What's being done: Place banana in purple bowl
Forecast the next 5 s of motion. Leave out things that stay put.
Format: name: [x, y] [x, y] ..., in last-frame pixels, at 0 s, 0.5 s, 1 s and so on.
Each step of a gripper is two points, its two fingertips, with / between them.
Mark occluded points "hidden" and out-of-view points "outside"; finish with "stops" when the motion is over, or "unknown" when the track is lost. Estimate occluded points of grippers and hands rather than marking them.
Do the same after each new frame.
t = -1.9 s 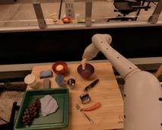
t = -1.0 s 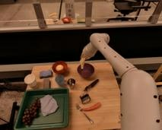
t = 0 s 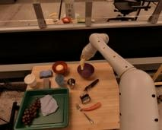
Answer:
peeled banana: [82, 64] [82, 66] [83, 69] [84, 70] [85, 70] stops
robot's right gripper: [83, 58]/[82, 58] [83, 61]/[82, 60] [83, 63]/[83, 63] [85, 65]/[84, 64] [89, 67]/[82, 63] [93, 68]/[80, 61] [93, 68]/[80, 61] [93, 67]/[80, 60] [94, 67]/[81, 60] stops

